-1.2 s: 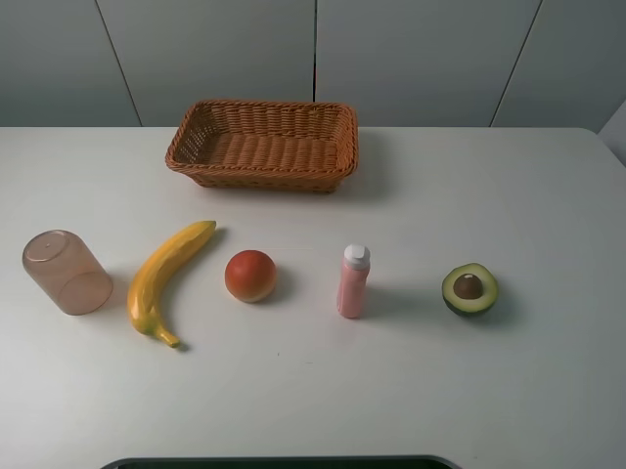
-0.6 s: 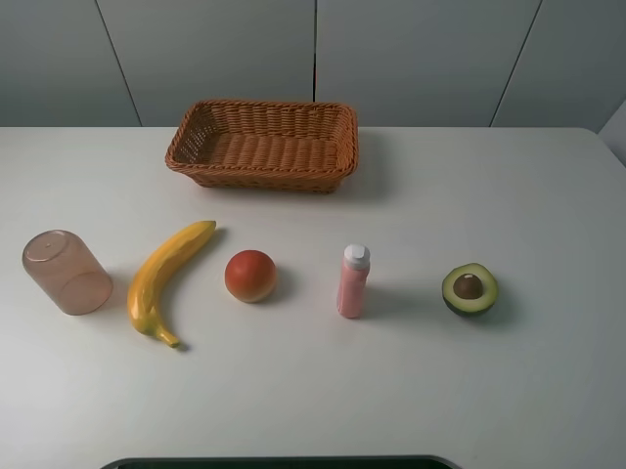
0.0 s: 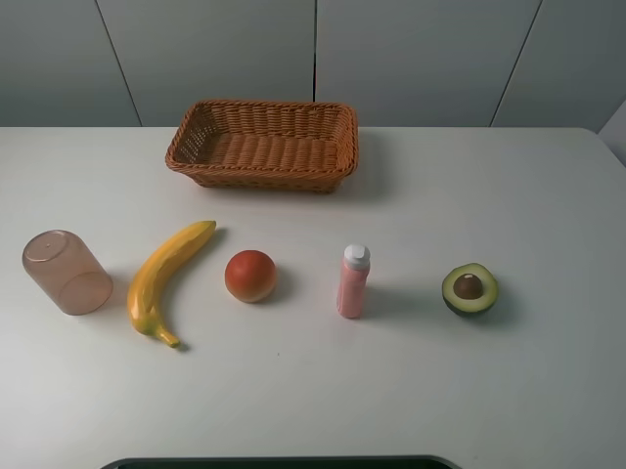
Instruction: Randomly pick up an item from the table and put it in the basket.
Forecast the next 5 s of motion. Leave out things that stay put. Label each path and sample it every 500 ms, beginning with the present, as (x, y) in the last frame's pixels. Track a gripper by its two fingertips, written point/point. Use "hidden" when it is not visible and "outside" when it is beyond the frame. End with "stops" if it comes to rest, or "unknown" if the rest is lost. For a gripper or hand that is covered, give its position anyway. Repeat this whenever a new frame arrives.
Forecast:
halved avocado: (469, 289) (469, 289) (469, 289) (469, 289) (469, 289) (469, 289) (469, 289) (470, 287) (475, 233) (480, 179) (455, 88)
black robot gripper: outside outside outside (528, 154)/(622, 154) (470, 223)/(552, 226) (437, 270)/(515, 276) (428, 289)/(504, 297) (423, 303)/(497, 310) (433, 249)/(498, 254) (444, 195)/(500, 197) (423, 104)/(472, 103)

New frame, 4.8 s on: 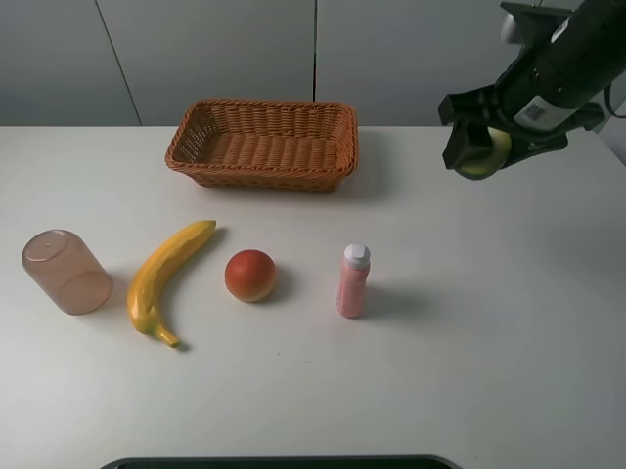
halved avocado: (482, 151) (425, 20) (306, 77) (287, 130) (289, 136) (295, 139) (288, 140) stops
black robot gripper: (449, 167)/(501, 168) (394, 35)/(442, 33) (284, 88)/(320, 84) (267, 141)/(303, 134) (260, 143)/(310, 133) (261, 127)/(318, 113) (283, 79)/(343, 61) outside outside outside outside

